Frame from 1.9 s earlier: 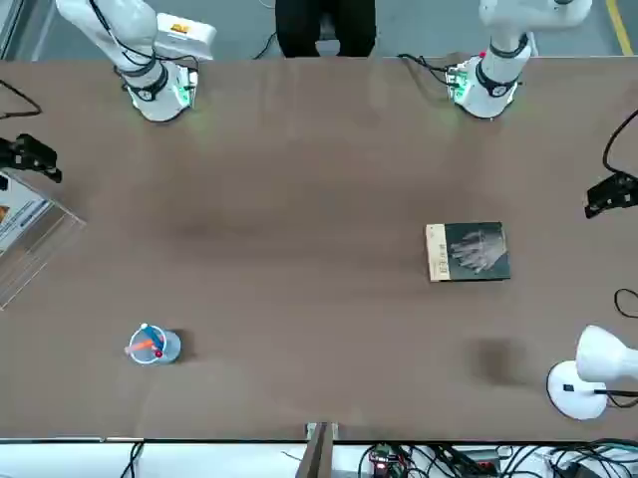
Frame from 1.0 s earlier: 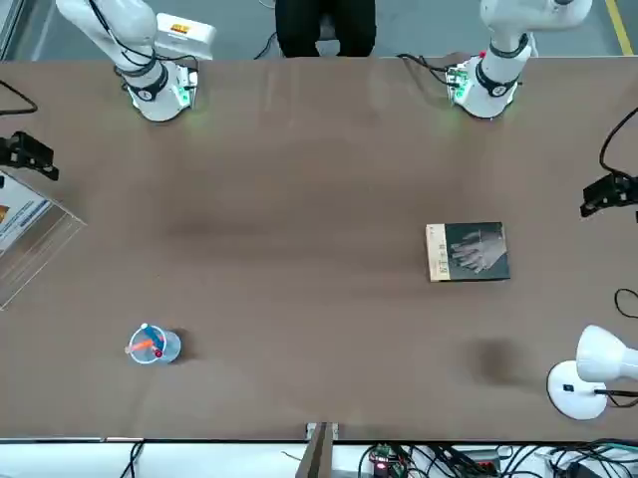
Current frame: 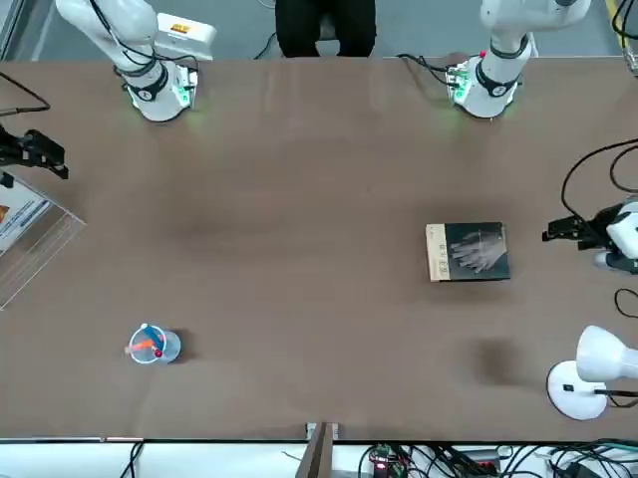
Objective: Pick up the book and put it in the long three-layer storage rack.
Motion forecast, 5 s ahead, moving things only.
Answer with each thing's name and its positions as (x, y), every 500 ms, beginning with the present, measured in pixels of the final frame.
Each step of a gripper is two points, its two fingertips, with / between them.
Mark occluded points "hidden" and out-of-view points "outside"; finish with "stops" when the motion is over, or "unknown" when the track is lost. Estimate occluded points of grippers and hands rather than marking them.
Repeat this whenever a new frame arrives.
right gripper: (542, 237)/(578, 247) (536, 234)/(567, 244) (533, 242)/(560, 254) (528, 247)/(552, 261) (523, 245)/(543, 262) (519, 244)/(535, 263) (514, 244)/(524, 261) (511, 246)/(519, 263) (508, 249)/(514, 265) (503, 250)/(508, 266) (499, 252)/(504, 267)

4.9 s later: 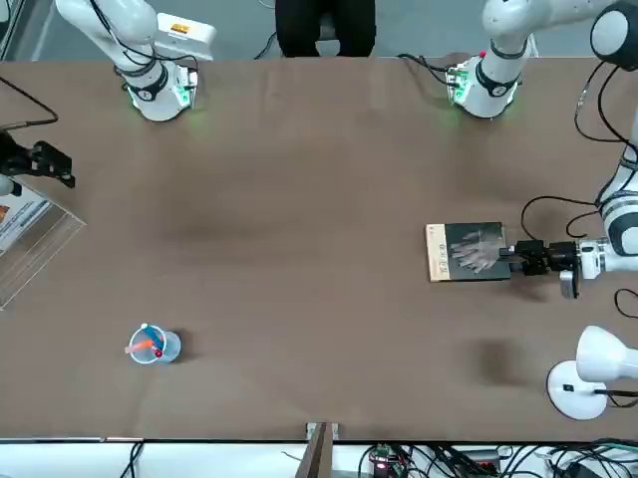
dark green book with hand picture: (468, 252) (468, 252) (468, 252) (468, 252) (466, 251) (463, 250) (462, 250) (465, 254) (469, 259) (452, 254) (420, 243)
left gripper: (74, 186)/(20, 194) (73, 186)/(19, 195) (72, 186)/(17, 195) (72, 184)/(17, 194) (76, 184)/(20, 194) (69, 189)/(13, 197) (61, 193)/(6, 200) (62, 195)/(7, 200) (65, 195)/(10, 200) (70, 195)/(16, 201) (78, 196)/(24, 202)
right gripper: (499, 252)/(504, 267) (496, 254)/(501, 267) (494, 254)/(499, 266) (491, 255)/(496, 265) (489, 257)/(492, 262) (488, 259)/(490, 263) (488, 260)/(490, 264) (492, 263)/(494, 267) (497, 267)/(499, 270) (482, 263)/(484, 267) (452, 255)/(454, 258)

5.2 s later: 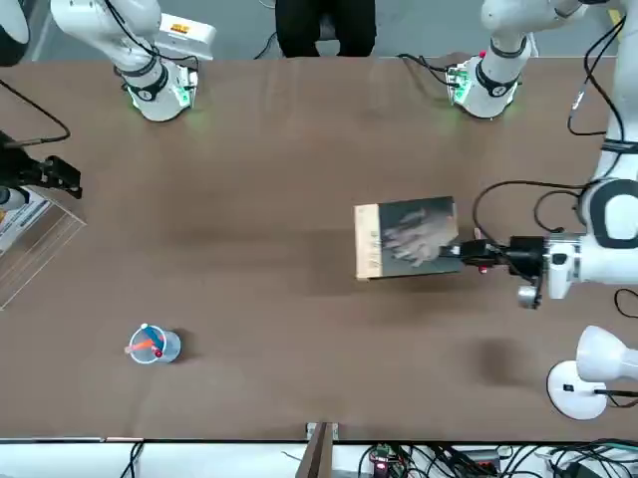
dark green book with hand picture: (408, 238) (352, 228) (307, 220) (293, 232) (278, 237) (262, 240) (252, 241) (244, 242) stops
left gripper: (81, 196)/(28, 202) (92, 209)/(43, 215) (125, 222)/(84, 229) (142, 222)/(113, 230) (153, 221)/(138, 229) (165, 223)/(165, 232) (173, 224)/(178, 235) (178, 226)/(188, 237) (185, 223)/(195, 237) (187, 223)/(198, 237) (196, 220)/(204, 235)
right gripper: (441, 251)/(443, 255) (388, 239)/(390, 243) (339, 230)/(341, 234) (328, 242)/(330, 246) (315, 248)/(317, 252) (297, 250)/(299, 254) (286, 252)/(288, 256) (278, 252)/(280, 256) stops

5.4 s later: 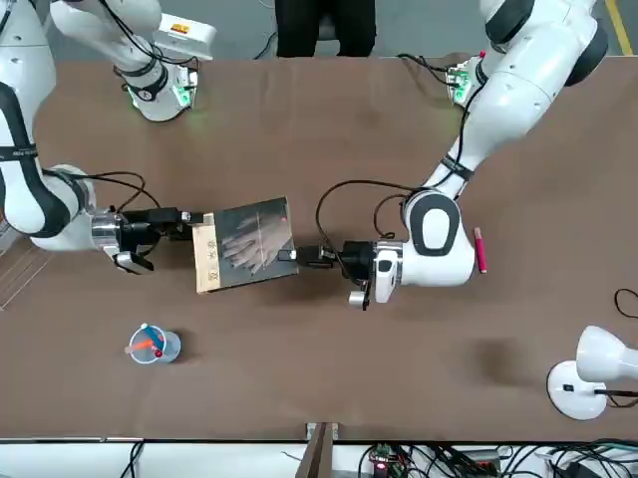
dark green book with hand picture: (244, 245) (244, 245) (244, 245) (244, 246) (240, 248) (228, 254) (216, 260) (169, 263) (122, 266) (75, 264) (38, 255)
left gripper: (203, 218)/(209, 233) (209, 217)/(214, 231) (214, 218)/(218, 229) (219, 221)/(219, 228) (218, 225)/(215, 230) (206, 231)/(204, 235) (194, 236)/(192, 240) (149, 239)/(147, 242) (103, 241)/(101, 245) (65, 241)/(63, 244) outside
right gripper: (278, 255)/(280, 259) (278, 255)/(280, 259) (278, 255)/(280, 259) (279, 256)/(281, 260) (279, 256)/(282, 261) (279, 257)/(283, 262) (278, 257)/(285, 264) (297, 262)/(312, 273) (315, 267)/(338, 282) (347, 272)/(381, 290) (409, 275)/(449, 292)

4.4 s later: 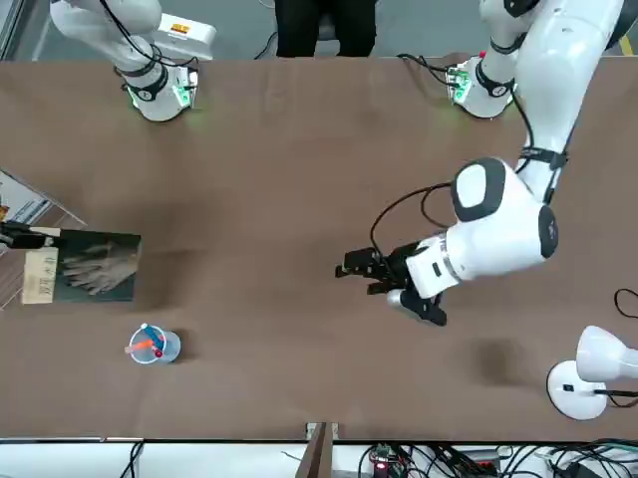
dark green book with hand picture: (83, 266) (45, 256) (14, 248) (7, 245) (0, 242) stops
right gripper: (335, 272)/(367, 290) (397, 275)/(436, 291) (453, 277)/(498, 292) (486, 276)/(533, 288) (518, 275)/(568, 285) (533, 253)/(584, 259) (548, 231)/(601, 233) (554, 209)/(607, 208) (568, 197)/(621, 196) (577, 193)/(629, 191) (579, 194)/(631, 192)

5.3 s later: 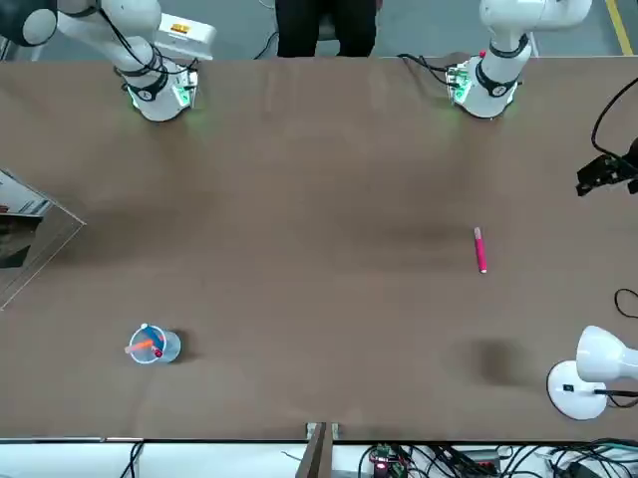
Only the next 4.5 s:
dark green book with hand picture: (0, 241) (0, 246) (0, 251) (0, 256) (0, 259) (0, 259) (0, 257) stops

